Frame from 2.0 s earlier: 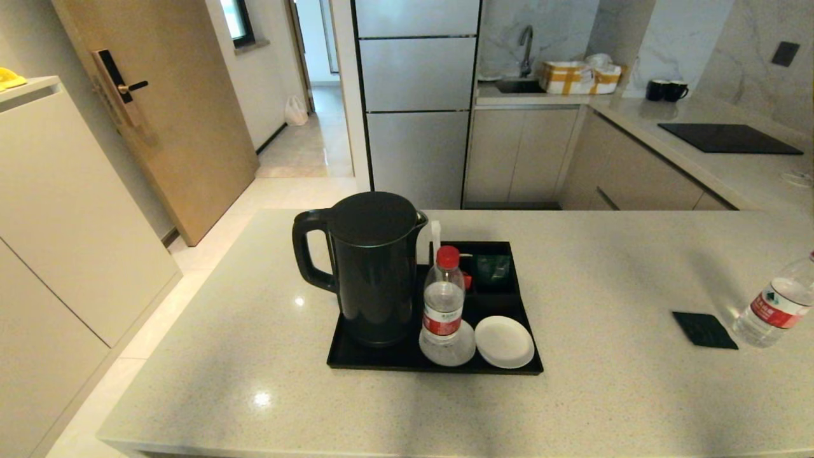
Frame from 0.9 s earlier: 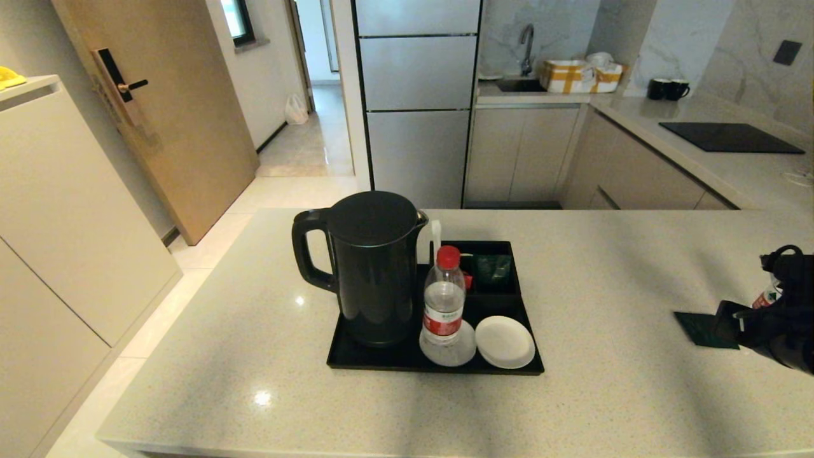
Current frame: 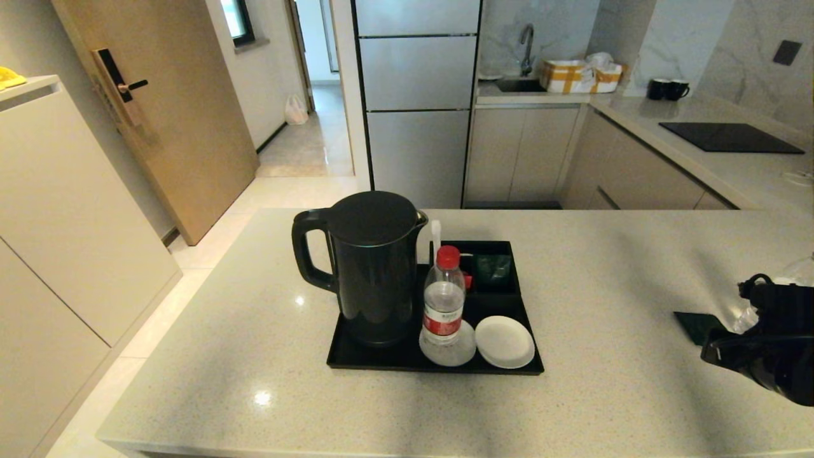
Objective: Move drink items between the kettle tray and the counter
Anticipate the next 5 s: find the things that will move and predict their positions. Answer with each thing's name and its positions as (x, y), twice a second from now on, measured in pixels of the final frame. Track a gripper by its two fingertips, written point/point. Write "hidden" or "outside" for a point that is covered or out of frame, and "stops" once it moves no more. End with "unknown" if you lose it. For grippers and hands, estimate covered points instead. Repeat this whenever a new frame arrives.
dark green tea packet: (705, 329) (705, 329) (705, 329) (705, 329) (705, 329) (705, 329) (707, 329) (712, 329) (719, 329) stops
robot's right gripper: (723, 343)/(725, 343) (709, 347)/(718, 349) (683, 336)/(730, 345) (677, 339)/(740, 351) (675, 331)/(742, 345) (679, 331)/(747, 346) (683, 331)/(753, 347) (683, 332)/(752, 348) (702, 337)/(729, 343) (715, 340)/(717, 341) (704, 332)/(706, 332)

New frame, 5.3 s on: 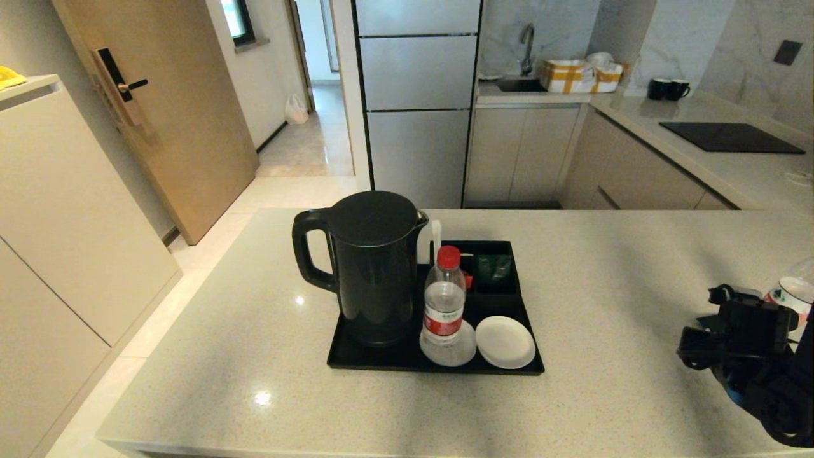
robot's right gripper: (707, 333)/(709, 334) (702, 331)/(715, 334) (684, 324)/(733, 336) (693, 318)/(757, 333) (695, 325)/(766, 338) (702, 326)/(774, 340) (700, 328)/(773, 342) (711, 332)/(753, 339) (728, 336)/(730, 336) (699, 332)/(701, 333) (670, 326)/(672, 326)

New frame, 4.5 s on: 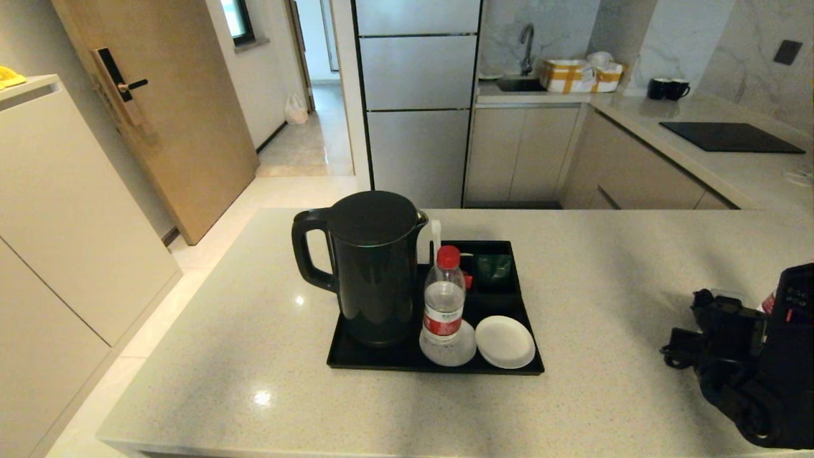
dark green tea packet: hidden hidden (640, 279) (604, 248) (563, 251) (521, 257) (502, 256) (514, 261) (505, 267) (503, 259) (496, 268)
robot's right gripper: (701, 332)/(703, 333) (673, 328)/(675, 328) (638, 295)/(640, 295) (612, 253)/(614, 253) (575, 262)/(577, 262) (528, 263)/(530, 262) (502, 273)/(504, 272) (530, 266)/(531, 266) (525, 266)/(525, 265) (518, 256)/(519, 255) (513, 270)/(513, 270)

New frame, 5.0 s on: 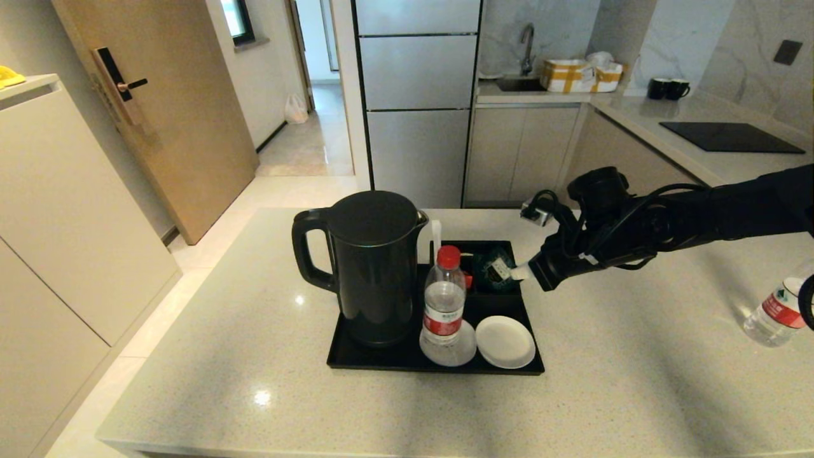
robot's right gripper: (513, 270)/(513, 270) (511, 272)/(512, 271) (509, 273)/(510, 273) (508, 276)/(509, 275) (507, 274)/(508, 274) (498, 281)/(516, 267) (499, 266)/(527, 250) (552, 252)/(601, 240) (653, 257)/(699, 257) (761, 319)/(764, 320) (813, 360)/outside

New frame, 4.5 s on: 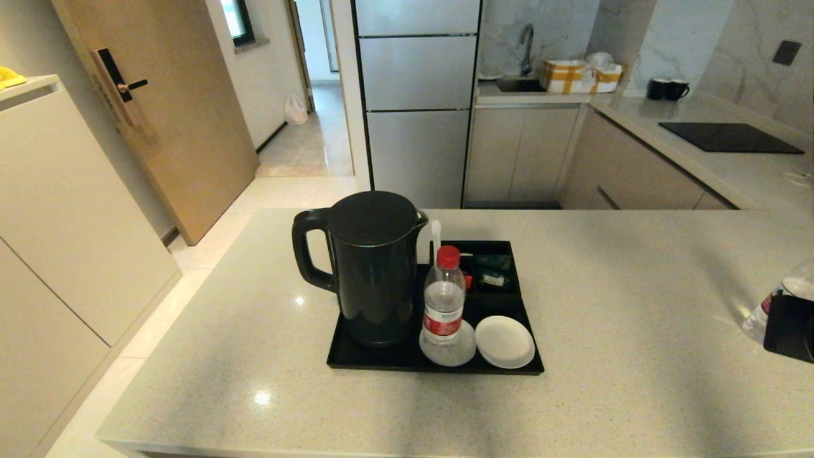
water bottle with red cap: (790, 303) (790, 303) (790, 303) (790, 303) (790, 303) (790, 303) (790, 303) (790, 302) (793, 295) (796, 287) (766, 270)
robot's right gripper: (767, 325)/(769, 325) outside (766, 324)/outside (735, 300)/(808, 323) (737, 287)/(813, 309) (747, 285)/outside (757, 289)/outside (756, 288)/outside (764, 286)/outside (777, 285)/outside (748, 248)/(789, 256)

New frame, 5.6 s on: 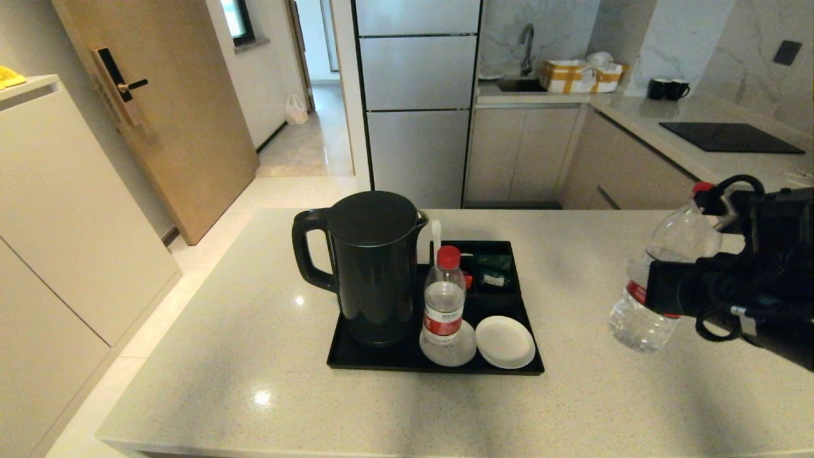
water bottle with red cap: (665, 274) (584, 295) (527, 304) (524, 304) (520, 303) (518, 303) stops
robot's right gripper: (630, 267)/(669, 268) (553, 288)/(590, 286) (501, 292)/(533, 289) (502, 292)/(531, 290) (501, 295)/(530, 292) (500, 292)/(530, 289) (499, 293)/(529, 290) (496, 296)/(532, 293) (488, 296)/(539, 291) (486, 298)/(545, 291) (492, 303)/(556, 294)

